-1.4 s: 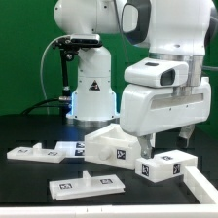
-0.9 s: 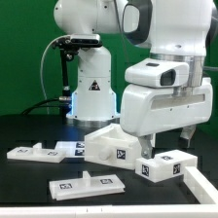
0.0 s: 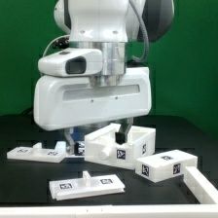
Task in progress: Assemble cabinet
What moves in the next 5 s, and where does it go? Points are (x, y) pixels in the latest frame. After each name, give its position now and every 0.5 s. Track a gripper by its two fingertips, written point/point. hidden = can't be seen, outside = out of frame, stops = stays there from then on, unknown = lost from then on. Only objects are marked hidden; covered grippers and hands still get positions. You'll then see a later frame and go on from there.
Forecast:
white door panel with handle: (87, 186) (86, 186) (85, 187) (78, 188) (49, 185) (35, 185) (33, 185) stops
gripper: (73, 156)/(114, 147) (56, 182)/(99, 174) (54, 182)/(92, 175) (68, 180)/(79, 178) (44, 175)/(47, 174) (27, 174)/(31, 174) (30, 157)/(68, 154) (63, 153)/(109, 151) (91, 144)/(138, 143) (93, 144)/(140, 144) (137, 139)/(182, 143)

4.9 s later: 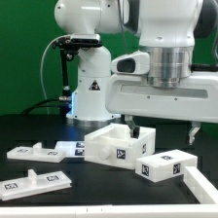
white rectangular cabinet top block: (166, 166) (166, 166) (166, 166) (166, 166) (166, 166) (166, 166) (170, 164) (178, 159) (182, 159) stops
gripper: (138, 138)/(184, 143) (150, 139)/(193, 146) (160, 141)/(201, 149) (166, 147)/(200, 159) (165, 151)/(197, 163) (166, 156)/(196, 168) (170, 156)/(192, 166) (182, 149)/(204, 158) (181, 148)/(207, 158) (176, 129)/(209, 138) (175, 132)/(209, 142)

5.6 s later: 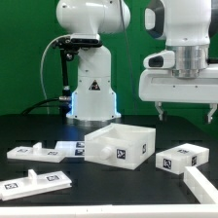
white open cabinet body: (120, 146) (120, 146) (120, 146) (120, 146) (120, 146) (120, 146) (116, 147) (111, 147) (116, 133) (116, 126) (129, 122)
gripper: (168, 120)/(205, 121) (156, 124)/(187, 118) (154, 127)/(175, 119) (140, 126)/(159, 120) (137, 134)/(155, 127) (129, 140)/(148, 134) (137, 138)/(146, 136) (139, 137)/(141, 137) (145, 122)/(149, 122) (145, 120)/(149, 120) (147, 115)/(151, 115)

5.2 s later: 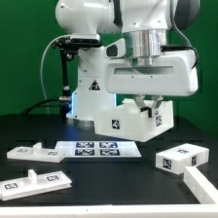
white open cabinet body: (134, 121) (144, 127) (144, 136) (143, 143) (147, 146) (147, 151) (158, 173) (160, 178) (163, 181) (169, 183) (170, 186)
gripper: (147, 116)/(151, 116) (140, 125)/(142, 126) (130, 134)/(131, 135) (124, 138)/(125, 139) (128, 145)/(129, 147) (127, 148)/(128, 150) (139, 178)/(139, 181) (136, 180)/(136, 183) (151, 191)/(152, 195) (154, 192)/(155, 196) (151, 186)/(157, 203)

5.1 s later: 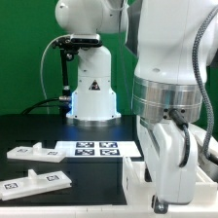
gripper: (150, 183)/(158, 207) (140, 161)/(153, 187) (132, 156)/(144, 182) (112, 142)/(134, 162) (101, 140)/(139, 155) (71, 134)/(112, 142) (50, 134)/(90, 139) (35, 133)/(73, 138) (17, 136)/(50, 139) (15, 137)/(47, 140) (17, 143)/(48, 147)

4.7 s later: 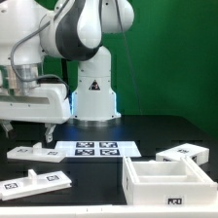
white door panel with handle: (36, 154) (36, 154) (36, 154) (40, 153) (63, 146) (95, 136) (108, 138) (129, 143) (146, 140) (154, 138) (162, 137)
white rectangular cabinet top block: (182, 159) (182, 159) (182, 159) (182, 159) (182, 159) (182, 159) (182, 159) (182, 159) (186, 158) (188, 158) (188, 158)
gripper: (13, 139)/(43, 142) (19, 145)/(50, 150) (25, 148)/(48, 152) (35, 150)/(37, 150) (65, 141)/(67, 142) (91, 133)/(93, 133) (106, 134)/(108, 135) (132, 139)/(133, 139) (152, 137)/(153, 138) (153, 135)/(154, 135) (164, 132)/(165, 133)

